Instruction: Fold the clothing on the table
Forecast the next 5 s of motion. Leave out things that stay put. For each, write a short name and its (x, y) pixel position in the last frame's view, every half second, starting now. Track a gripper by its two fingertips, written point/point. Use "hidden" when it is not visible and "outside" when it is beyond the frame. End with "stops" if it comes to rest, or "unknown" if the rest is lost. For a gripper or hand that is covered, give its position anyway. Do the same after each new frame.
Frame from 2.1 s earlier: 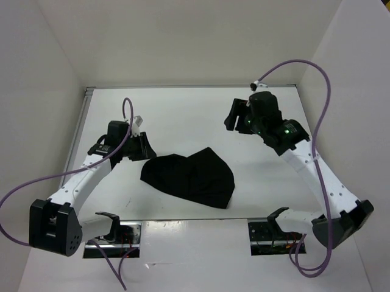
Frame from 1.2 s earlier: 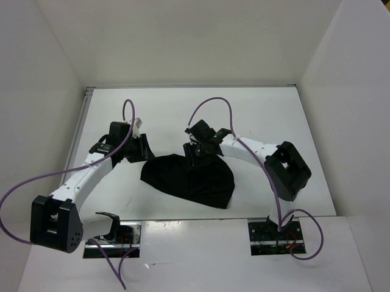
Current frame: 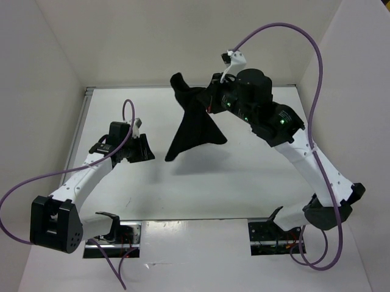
black skirt: (194, 120) (193, 144) (202, 159) (214, 179) (216, 174) (186, 137) (178, 129) (186, 139) (193, 149) (194, 150) (195, 146)
robot's left gripper: (147, 158)/(154, 157) (146, 158)/(153, 157) (144, 158)/(152, 156) (149, 158)/(154, 157) (155, 135)/(160, 134) (138, 138)/(144, 136) (140, 141)/(147, 139) (169, 147)/(175, 148) (176, 158)/(183, 160) (182, 165)/(182, 165) (180, 134)/(180, 134)
robot's right gripper: (198, 95)/(198, 95) (189, 114)/(189, 114) (235, 118)/(235, 118) (255, 163)/(255, 163) (240, 149)/(240, 149) (190, 109)/(190, 109) (225, 154)/(225, 154) (230, 161)/(230, 161) (230, 160)/(230, 160) (230, 160)/(230, 160) (231, 139)/(231, 139)

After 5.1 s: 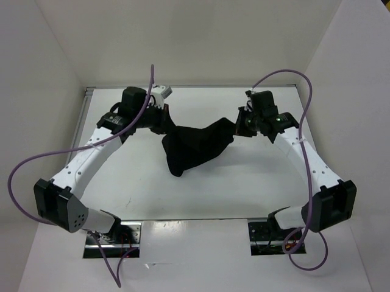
black skirt: (195, 145) (195, 151) (195, 156) (195, 159) (195, 159) (193, 156) (193, 155) (193, 157) stops
robot's left gripper: (178, 129)/(178, 129) (163, 134)/(163, 134) (174, 125)/(176, 125) (173, 121)/(176, 120) (175, 148)/(175, 148) (173, 151)/(173, 151) (168, 155)/(168, 155) (170, 175)/(170, 175) (172, 173)/(178, 174) (164, 122)/(173, 122) (157, 110)/(165, 110)
robot's right gripper: (232, 133)/(232, 133) (239, 134)/(239, 134) (226, 134)/(226, 134) (225, 123)/(230, 124) (191, 138)/(191, 138) (186, 107)/(186, 107) (206, 100)/(208, 100) (223, 108)/(226, 109) (229, 134)/(235, 134) (235, 120)/(239, 121) (231, 133)/(234, 134)

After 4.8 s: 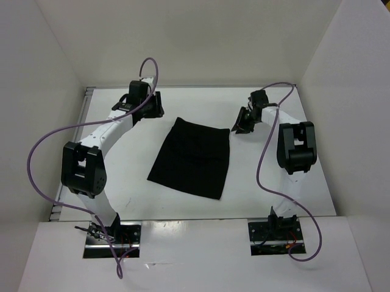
black skirt: (193, 159) (193, 159) (192, 159) (192, 159) (192, 160) (190, 161) (187, 162) (189, 155) (191, 147) (195, 107) (198, 113)
robot's left gripper: (156, 113)/(164, 112) (159, 112)/(167, 112) (159, 114)/(167, 114) (160, 115)/(168, 114) (164, 121)/(172, 122) (166, 119)/(173, 120) (169, 123)/(175, 124) (166, 128)/(166, 128) (166, 124)/(166, 124) (164, 71)/(164, 71) (161, 109)/(161, 109)
robot's right gripper: (232, 131)/(236, 132) (227, 133)/(230, 135) (227, 133)/(230, 135) (227, 131)/(230, 133) (222, 135)/(223, 136) (220, 137)/(220, 137) (218, 138)/(218, 138) (219, 138)/(219, 138) (221, 136)/(221, 136) (230, 75)/(230, 75) (235, 117)/(235, 117)

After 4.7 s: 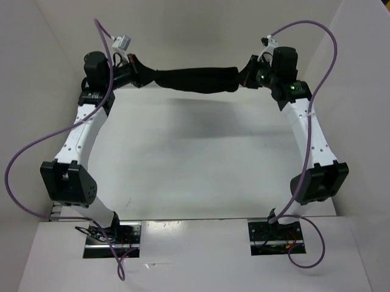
black skirt: (197, 80) (199, 142) (195, 141) (193, 140) (194, 145) (192, 149) (192, 157) (193, 160) stops
robot's left gripper: (161, 73)/(161, 73) (156, 106)/(156, 106) (164, 111)/(164, 111) (168, 100)/(168, 100) (166, 124)/(166, 124) (163, 122)/(163, 122) (161, 138)/(161, 138) (160, 164)/(163, 163) (167, 139)/(167, 139) (174, 143)/(174, 143) (175, 148)/(175, 148)
robot's right gripper: (235, 78)/(235, 78) (243, 115)/(243, 115) (226, 123)/(226, 123) (225, 113)/(225, 113) (226, 130)/(226, 130) (222, 138)/(222, 138) (222, 146)/(222, 146) (227, 162)/(231, 163) (220, 148)/(220, 148) (201, 150)/(201, 150) (192, 176)/(192, 176)

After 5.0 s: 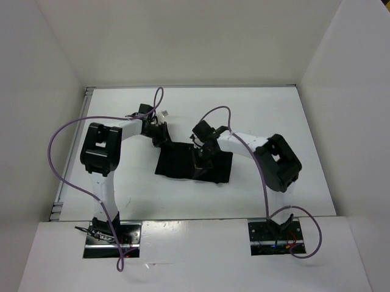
robot's left gripper: (175, 148)/(175, 148) (176, 145)/(176, 145) (171, 160)/(171, 160) (171, 161)/(171, 161) (174, 165)/(174, 165) (173, 174)/(173, 174) (173, 168)/(173, 168) (171, 161)/(171, 161) (171, 161)/(171, 161) (165, 147)/(166, 147) (155, 150)/(155, 150)
robot's right gripper: (192, 177)/(192, 177) (193, 159)/(193, 159) (202, 173)/(202, 173) (209, 180)/(209, 180) (220, 168)/(220, 168) (221, 162)/(221, 162) (218, 144)/(224, 145) (230, 152)/(238, 153) (224, 158)/(231, 160) (226, 160)/(226, 160) (226, 160)/(226, 160)

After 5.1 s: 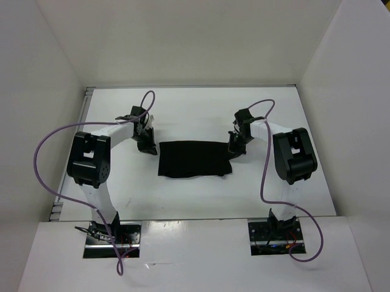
black skirt: (195, 159) (195, 156) (192, 156) (188, 158) (186, 158) (183, 158) (183, 158) (183, 158) (183, 159) (180, 160) (177, 162)
robot's left gripper: (156, 154)/(156, 154) (170, 158)/(170, 158) (171, 158)/(171, 158) (171, 158)/(171, 158) (171, 158)/(171, 158) (169, 157)/(169, 157) (154, 128)/(155, 128) (171, 140)/(171, 140) (168, 141)/(168, 141) (165, 144)/(165, 144) (152, 121)/(158, 121)
robot's right gripper: (227, 159)/(227, 159) (225, 143)/(225, 143) (194, 142)/(194, 142) (180, 156)/(180, 156) (174, 157)/(174, 157) (168, 155)/(171, 156) (167, 135)/(167, 135) (180, 154)/(180, 154) (173, 164)/(173, 164) (166, 170)/(166, 170) (207, 123)/(213, 124)

